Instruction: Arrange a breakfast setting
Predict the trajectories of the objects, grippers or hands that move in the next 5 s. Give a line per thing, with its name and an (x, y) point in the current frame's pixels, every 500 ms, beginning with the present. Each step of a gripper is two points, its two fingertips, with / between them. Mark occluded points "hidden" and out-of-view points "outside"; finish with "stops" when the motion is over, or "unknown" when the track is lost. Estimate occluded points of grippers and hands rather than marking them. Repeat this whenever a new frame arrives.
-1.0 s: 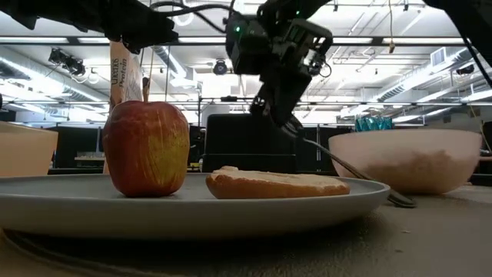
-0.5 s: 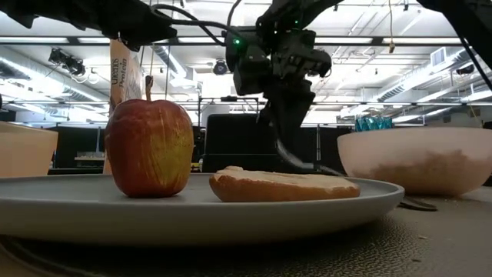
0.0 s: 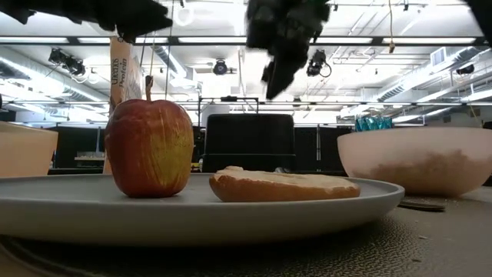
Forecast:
robot's left gripper: (172, 25)/(166, 15) (151, 34)/(144, 23) (132, 29)/(116, 15) (136, 36)/(127, 26) (127, 41)/(119, 33) (115, 26)/(103, 16) (123, 61)/(115, 54) stops
robot's right gripper: (274, 92)/(270, 100) (298, 54)/(297, 59) (340, 39)/(337, 46) (371, 41)/(367, 49) (380, 48)/(376, 55) (381, 40)/(377, 50) stops

